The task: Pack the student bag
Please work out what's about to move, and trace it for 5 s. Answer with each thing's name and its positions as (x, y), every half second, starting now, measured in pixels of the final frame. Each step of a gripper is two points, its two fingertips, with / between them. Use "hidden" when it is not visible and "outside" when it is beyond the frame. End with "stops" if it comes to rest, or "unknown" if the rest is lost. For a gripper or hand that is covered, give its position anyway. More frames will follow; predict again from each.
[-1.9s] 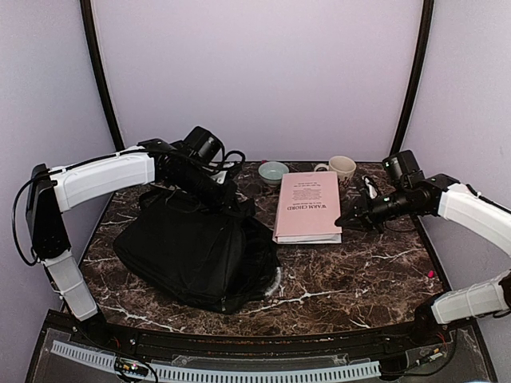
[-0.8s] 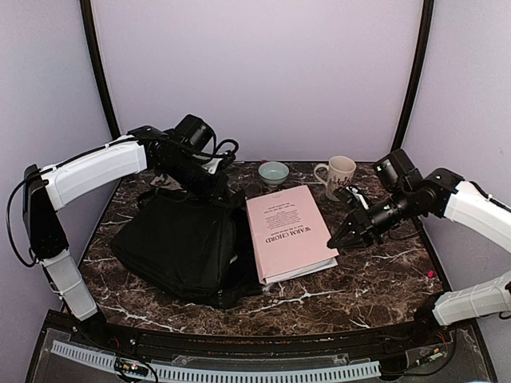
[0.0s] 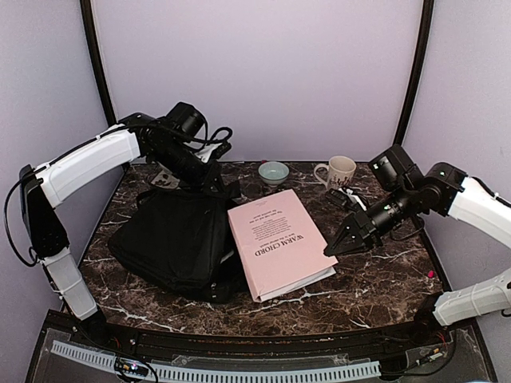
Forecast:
pink book: (280, 245) (274, 255) (252, 249) (231, 244) (224, 243) (229, 234) (231, 232) (228, 236) (226, 238) (225, 239) (209, 233)
black backpack: (184, 242) (186, 239) (188, 243) (190, 247) (191, 248) (196, 240) stops
robot's left gripper: (227, 197)/(227, 197) (230, 191)/(230, 191) (230, 198)/(231, 198) (225, 203)/(225, 203) (223, 199)/(223, 199) (237, 195)/(237, 195) (240, 190)/(241, 190) (236, 192)/(236, 192) stops
robot's right gripper: (326, 253)/(327, 254) (317, 260)/(317, 260) (289, 251)/(289, 251) (260, 238)/(260, 238) (246, 223)/(257, 228) (277, 219)/(291, 221) (268, 225)/(282, 228) (233, 221)/(246, 224) (257, 231)/(273, 232) (262, 246)/(273, 248) (241, 241)/(249, 243)

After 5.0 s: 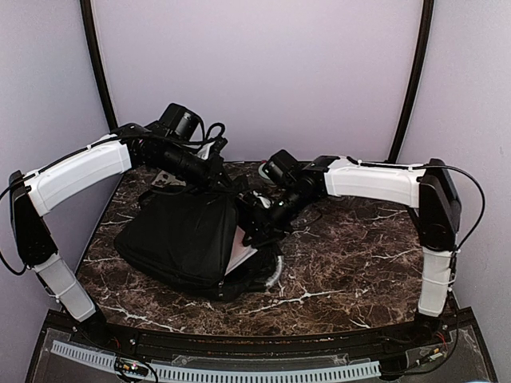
black backpack: (197, 240) (199, 235) (207, 223) (210, 219) (212, 218) (213, 218) (213, 218) (213, 219) (210, 223) (205, 229) (204, 229)
robot's left gripper: (236, 191)/(237, 191) (240, 186)/(240, 186) (248, 171)/(248, 171) (254, 164)/(254, 164) (254, 163)/(254, 162) (255, 162)/(255, 161) (255, 161)/(255, 161) (254, 161)/(255, 161) (251, 164)/(251, 164) (247, 178)/(247, 178) (248, 181)/(248, 181)
robot's right gripper: (244, 244)/(252, 246) (260, 239)/(274, 238) (274, 243)/(289, 233) (259, 254)/(272, 241) (265, 252)/(276, 242) (266, 250)/(276, 241) (270, 244)/(272, 243) (270, 245)/(270, 244) (265, 254)/(265, 254) (259, 266)/(261, 263) (252, 275)/(259, 267)

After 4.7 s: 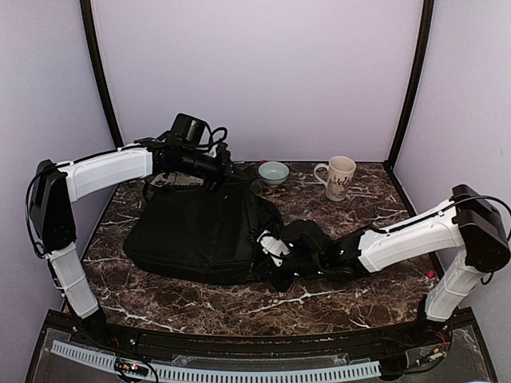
black backpack: (204, 231) (204, 227) (205, 224) (206, 223) (205, 223) (205, 223) (206, 225) (210, 231) (211, 228) (208, 224) (204, 218)
robot's left gripper: (247, 181)/(248, 180) (247, 177)/(247, 177) (243, 169)/(244, 169) (244, 166)/(245, 166) (244, 166)/(245, 166) (244, 166)/(245, 165) (248, 170)/(248, 170) (211, 165)/(236, 159) (170, 187)/(187, 195) (182, 205)/(195, 220) (188, 215)/(202, 238)
robot's right gripper: (257, 271)/(259, 269) (257, 274)/(265, 265) (267, 260)/(275, 254) (256, 258)/(264, 252) (257, 252)/(264, 247) (260, 248)/(260, 247) (260, 253)/(260, 253) (264, 267)/(264, 267) (258, 242)/(258, 241) (240, 219)/(240, 218) (237, 212)/(237, 212)

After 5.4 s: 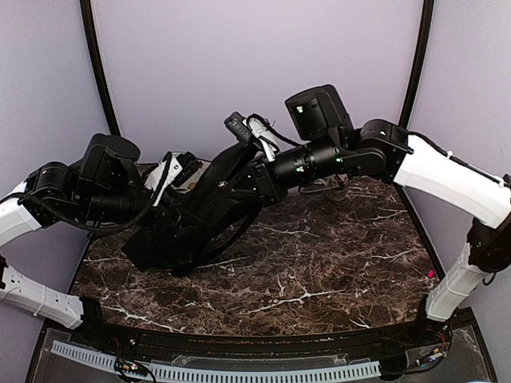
black backpack: (201, 211) (208, 205) (208, 212) (205, 218) (202, 222) (206, 218) (185, 217) (185, 217) (187, 215) (192, 209) (217, 204)
robot's left gripper: (187, 204)/(201, 223) (193, 198)/(194, 199) (185, 206)/(186, 207) (172, 210)/(172, 211) (157, 216)/(159, 219) (141, 158)/(155, 189) (183, 146)/(197, 170) (181, 152)/(193, 172) (174, 168)/(174, 168) (171, 167)/(171, 168) (185, 158)/(186, 159)
robot's right gripper: (224, 191)/(225, 191) (218, 174)/(218, 173) (265, 169)/(265, 169) (279, 178)/(280, 178) (280, 179)/(281, 179) (241, 154)/(241, 153) (192, 154)/(192, 154) (191, 157)/(191, 156) (203, 152)/(203, 152) (281, 166)/(281, 166) (298, 133)/(298, 133)

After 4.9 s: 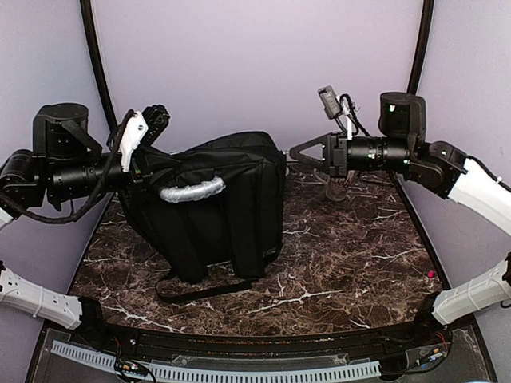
black backpack: (208, 205) (242, 203) (241, 211) (256, 208) (265, 204) (263, 209) (262, 212) (261, 215) (258, 215) (253, 217) (249, 231)
robot's left gripper: (178, 161)/(178, 162) (162, 141)/(182, 175) (194, 148)/(208, 181) (217, 148)/(221, 161) (226, 142)/(234, 170) (237, 173)/(241, 213) (247, 187)/(248, 192) (247, 182)/(247, 188) (238, 181)/(240, 186) (231, 186)/(232, 191) (219, 212)/(220, 217)
robot's right gripper: (292, 151)/(292, 151) (253, 144)/(253, 144) (232, 161)/(232, 161) (255, 164)/(255, 164) (290, 166)/(290, 166) (283, 166)/(283, 165) (283, 164)/(283, 164) (299, 180)/(299, 180) (305, 202)/(305, 201) (293, 198)/(304, 195) (318, 181)/(334, 180)

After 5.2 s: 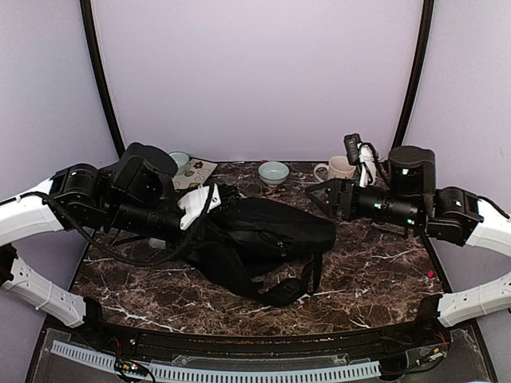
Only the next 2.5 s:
robot's left gripper: (221, 233)/(222, 239) (190, 228)/(205, 260) (139, 183)/(168, 198) (119, 198)/(148, 200) (110, 214)/(135, 211) (118, 210)/(142, 210)
robot's right gripper: (307, 189)/(327, 188) (301, 175)/(324, 178) (334, 157)/(360, 163) (363, 151)/(391, 162) (376, 148)/(405, 162) (379, 151)/(406, 168)

